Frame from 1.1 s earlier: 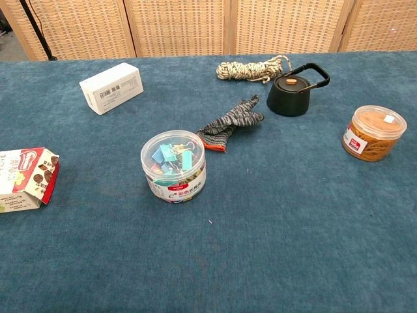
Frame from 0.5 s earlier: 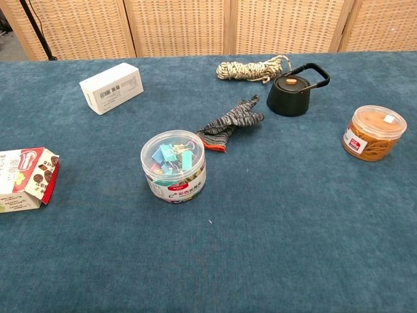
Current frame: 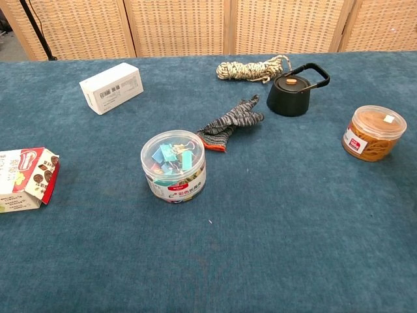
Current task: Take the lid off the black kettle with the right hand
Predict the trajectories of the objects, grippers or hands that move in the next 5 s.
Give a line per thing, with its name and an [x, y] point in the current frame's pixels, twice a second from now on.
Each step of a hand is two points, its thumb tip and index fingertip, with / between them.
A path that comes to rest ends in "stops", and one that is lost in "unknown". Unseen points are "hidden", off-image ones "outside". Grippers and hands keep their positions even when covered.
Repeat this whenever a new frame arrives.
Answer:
black kettle lid with wooden knob: [291, 83] [291, 83] [291, 83] [291, 83] [291, 83] [291, 83] [291, 83] [286, 77] [278, 74] [294, 104] [309, 131]
right robot hand: outside [342, 68]/[334, 39] [304, 69]/[300, 52] [290, 80]/[285, 68] [289, 85]/[282, 74] [291, 87]/[286, 78] [293, 88]/[286, 80] [289, 77]/[281, 71] [283, 75]/[273, 67] [300, 108]/[288, 95] [316, 130]/[301, 112]

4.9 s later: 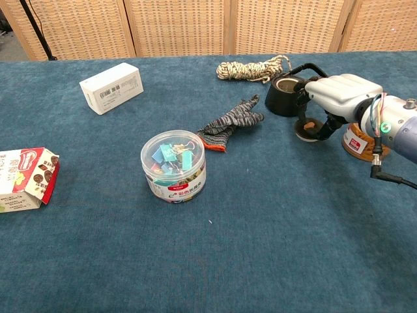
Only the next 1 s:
right robot hand: [316, 135]/[302, 121] [318, 110]/[294, 72] [409, 38]/[416, 3]

